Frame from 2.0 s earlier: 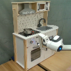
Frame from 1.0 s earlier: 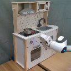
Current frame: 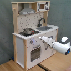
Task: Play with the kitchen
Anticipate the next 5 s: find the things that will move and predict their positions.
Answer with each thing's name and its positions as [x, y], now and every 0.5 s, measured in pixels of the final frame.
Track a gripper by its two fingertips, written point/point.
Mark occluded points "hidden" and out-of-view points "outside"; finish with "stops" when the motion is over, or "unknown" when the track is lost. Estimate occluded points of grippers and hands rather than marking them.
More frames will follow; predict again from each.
gripper: [40, 38]/[43, 41] [41, 39]/[44, 41] [41, 40]/[45, 41] [42, 42]/[46, 41] [42, 42]/[46, 40] [43, 40]/[47, 38] [43, 40]/[47, 38] [43, 40]/[46, 38] [42, 39]/[46, 37] [42, 39]/[46, 37] [41, 39]/[45, 37]

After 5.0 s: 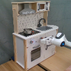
gripper: [41, 39]/[45, 37] [39, 39]/[43, 38] [40, 39]/[40, 39] [39, 39]/[42, 39] [38, 40]/[42, 38] [40, 39]/[41, 38] [41, 38]/[41, 38] stops

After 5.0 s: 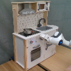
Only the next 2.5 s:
gripper: [41, 38]/[41, 38] [41, 38]/[41, 38] [41, 38]/[41, 38] [41, 37]/[41, 40] [40, 36]/[42, 41] [42, 34]/[43, 39]

